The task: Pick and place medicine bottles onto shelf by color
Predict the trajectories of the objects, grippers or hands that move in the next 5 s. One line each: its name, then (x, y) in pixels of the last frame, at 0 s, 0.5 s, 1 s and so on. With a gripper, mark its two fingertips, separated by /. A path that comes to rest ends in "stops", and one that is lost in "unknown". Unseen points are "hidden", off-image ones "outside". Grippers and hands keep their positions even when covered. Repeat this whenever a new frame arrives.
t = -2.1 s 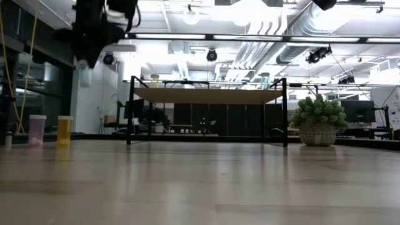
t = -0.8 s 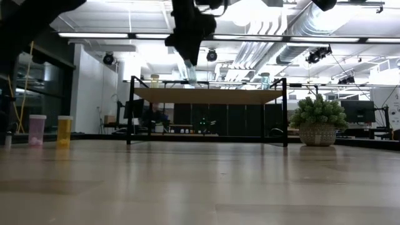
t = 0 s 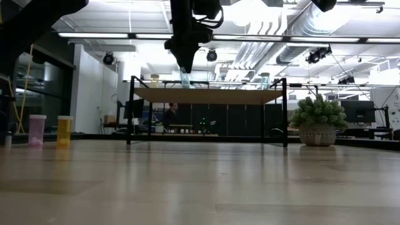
robot's left gripper: (184, 72)/(188, 72) (184, 72)/(188, 72) (185, 71)/(189, 71) (186, 44)/(193, 40) outside outside outside outside outside stops
robot's right gripper: outside outside outside outside outside outside (211, 33)/(220, 43) (181, 63)/(196, 66) (178, 67)/(192, 72) (177, 69)/(191, 74) (179, 70)/(187, 74)

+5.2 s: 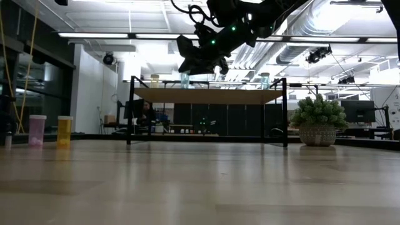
light blue medicine bottle: (185, 79) (201, 70) (242, 63) (265, 71) (267, 77) (267, 80) stops
robot's right gripper: (180, 71)/(187, 73) (185, 65)/(190, 67) (244, 56)/(249, 58) (263, 63)/(269, 65) (261, 73)/(266, 74) (261, 73)/(267, 74) (260, 72)/(270, 74) (259, 72)/(271, 73) (252, 44)/(264, 48) outside outside

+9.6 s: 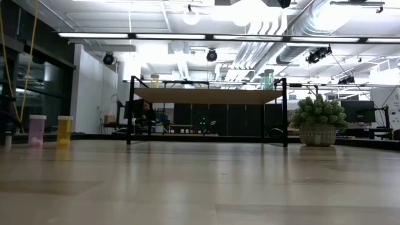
light blue medicine bottle: hidden hidden hidden hidden hidden (168, 13) (177, 39) (184, 58) (182, 68) (178, 75) (180, 76)
robot's left gripper: outside outside outside outside outside (160, 3)/outside (178, 36)/(179, 35) (185, 55)/(186, 55) (184, 59)/(185, 59) (180, 69)/(181, 69) (181, 69)/(181, 69)

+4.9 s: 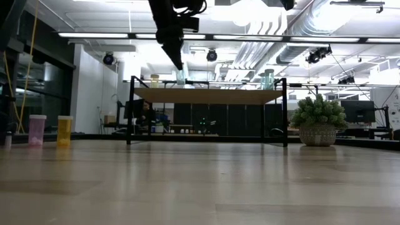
robot's left gripper: (181, 69)/(181, 69) (182, 73)/(182, 74) (187, 63)/(188, 64) (188, 33)/(191, 28) outside outside outside outside outside outside outside
robot's right gripper: outside outside outside outside outside outside/(207, 1) (171, 37)/(171, 37) (168, 69)/(168, 69) (173, 75)/(173, 75) stops

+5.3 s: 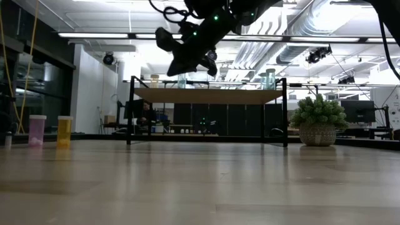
robot's right gripper: (168, 74)/(168, 74) (161, 55)/(161, 55) (177, 35)/(180, 40) (167, 58)/(182, 67) (170, 71)/(185, 77) (172, 76)/(186, 81) (176, 79)/(187, 83) stops

